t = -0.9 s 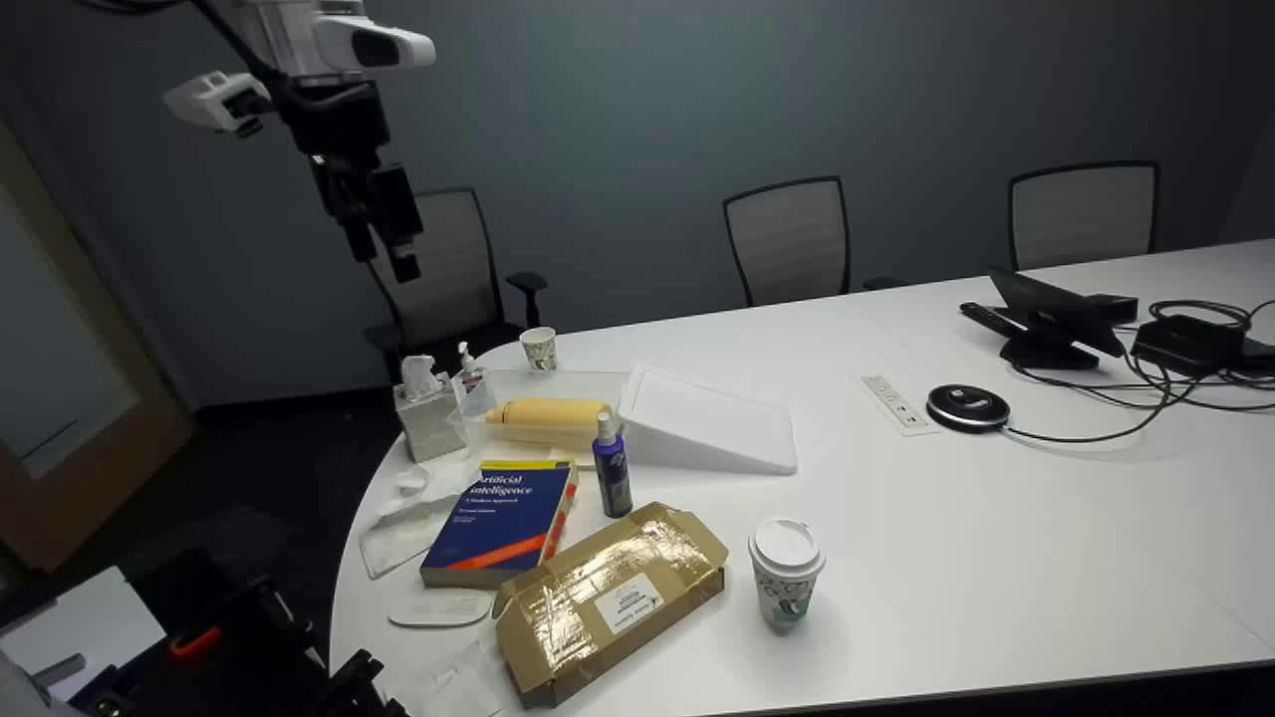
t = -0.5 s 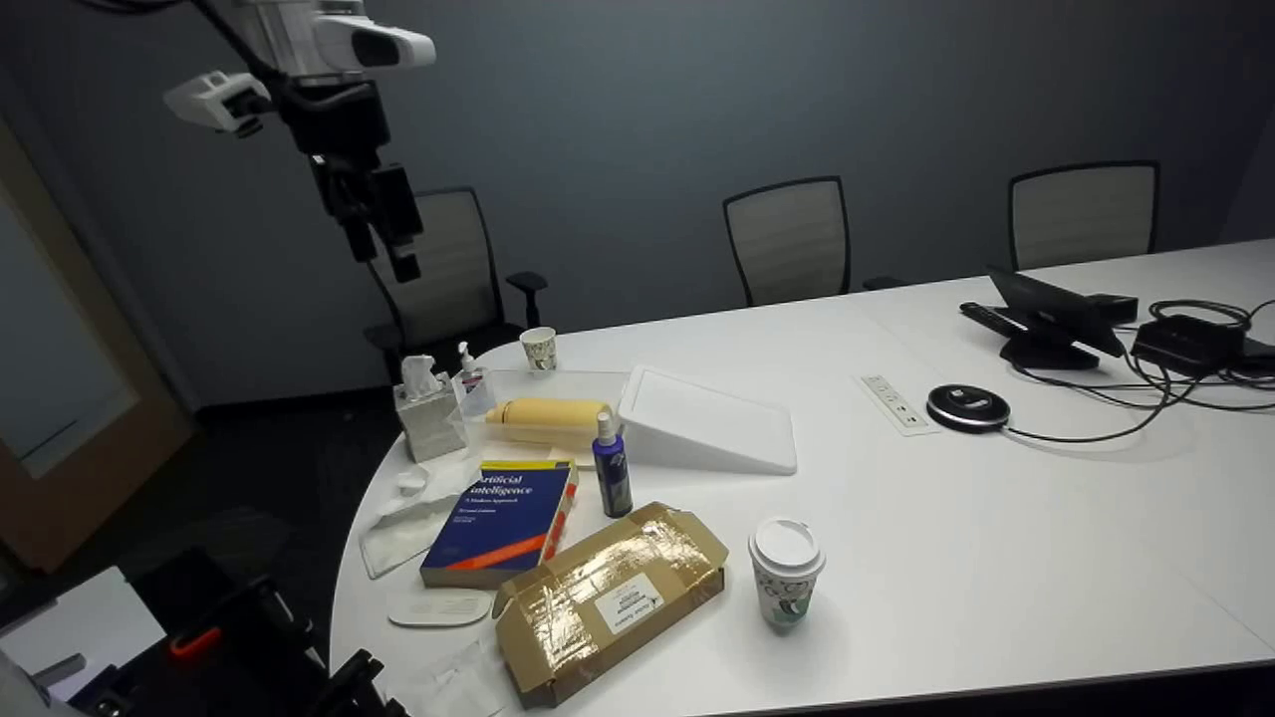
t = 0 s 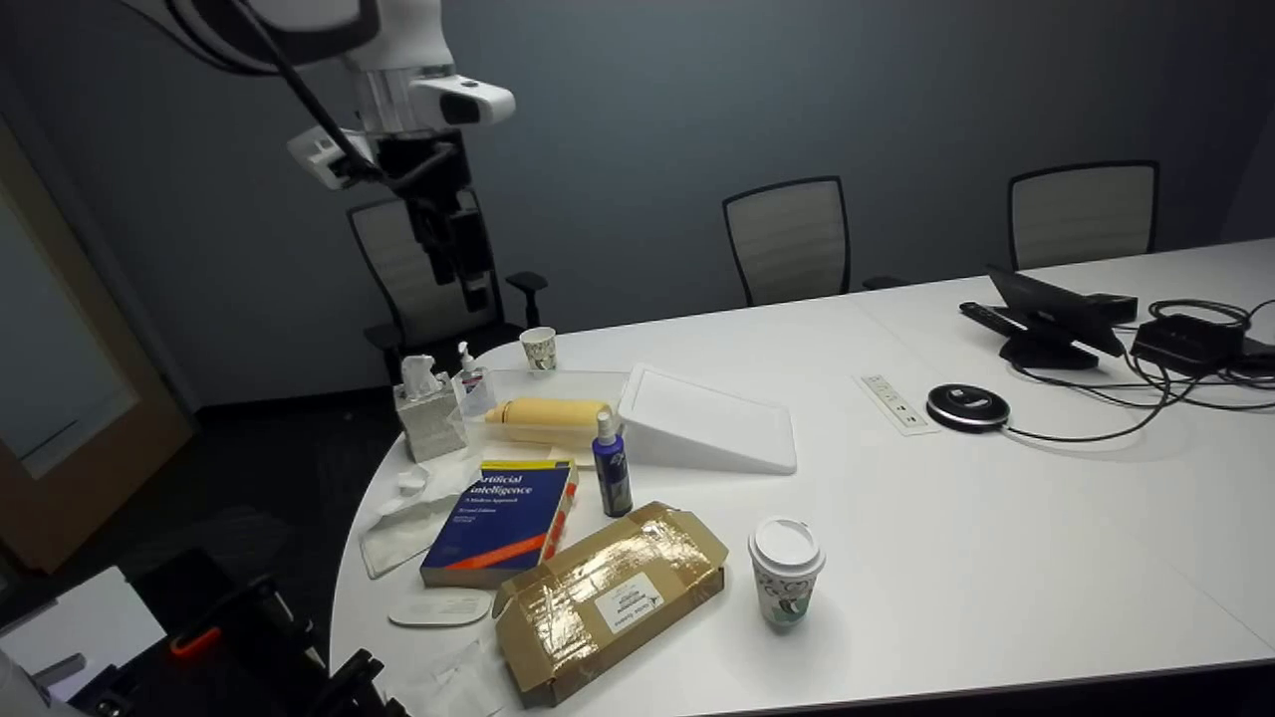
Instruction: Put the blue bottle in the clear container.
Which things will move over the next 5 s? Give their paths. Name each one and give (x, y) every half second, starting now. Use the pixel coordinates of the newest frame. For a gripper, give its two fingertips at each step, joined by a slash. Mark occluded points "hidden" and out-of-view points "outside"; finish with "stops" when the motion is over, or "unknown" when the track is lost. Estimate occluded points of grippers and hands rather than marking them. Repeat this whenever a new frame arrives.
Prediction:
blue spray bottle: (612, 470) (612, 470) (612, 470) (612, 470) (612, 470) (612, 470) (612, 470) (609, 470) (608, 466) (569, 409) (530, 352)
gripper: (479, 306)/(448, 283) (573, 353)/(552, 329) (591, 399)/(577, 372) (595, 431)/(586, 401) (608, 445)/(602, 413) (615, 448)/(609, 415) (610, 447)/(606, 415) (607, 444)/(606, 431) (605, 440)/(604, 429) (601, 371)/(598, 363) (535, 302)/(529, 296)

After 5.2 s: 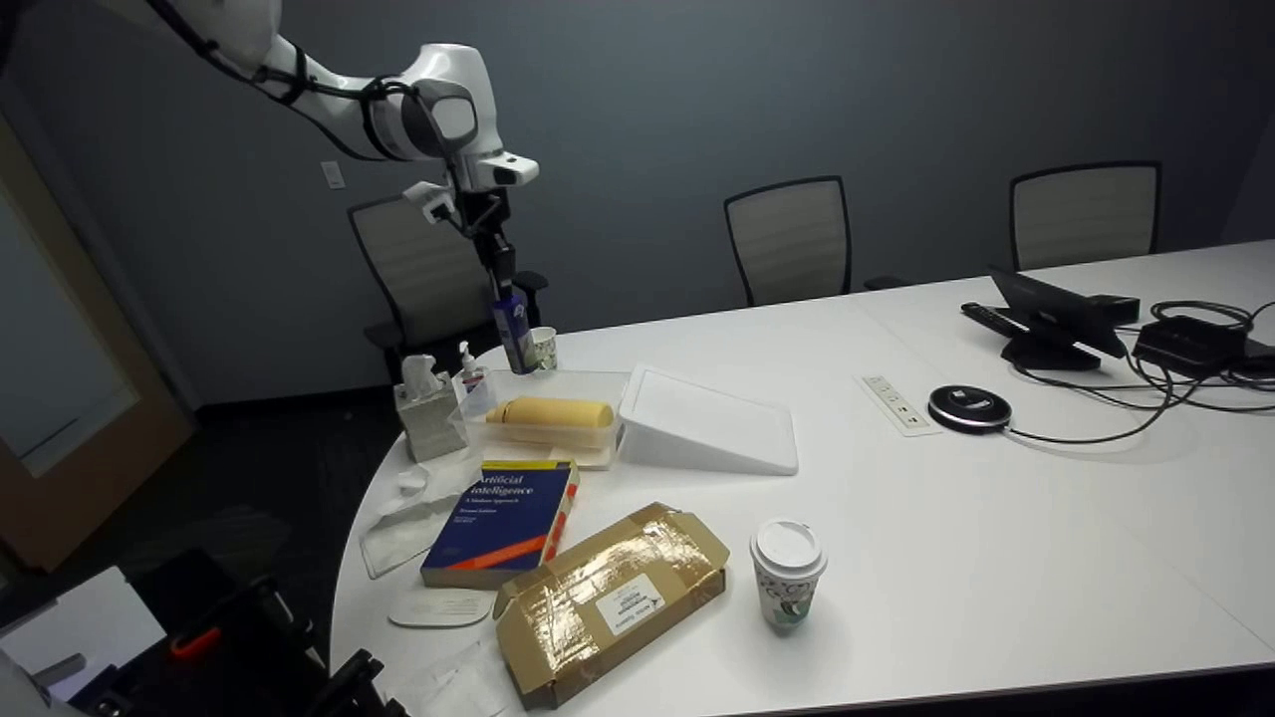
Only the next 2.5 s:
blue spray bottle: (514, 329) (499, 344) (494, 370) (489, 397) (491, 409) (495, 417)
gripper: (509, 297)/(503, 292) (493, 310)/(485, 305) (492, 341)/(484, 336) (488, 371)/(479, 366) (495, 395)/(483, 387) (514, 359)/(489, 342)

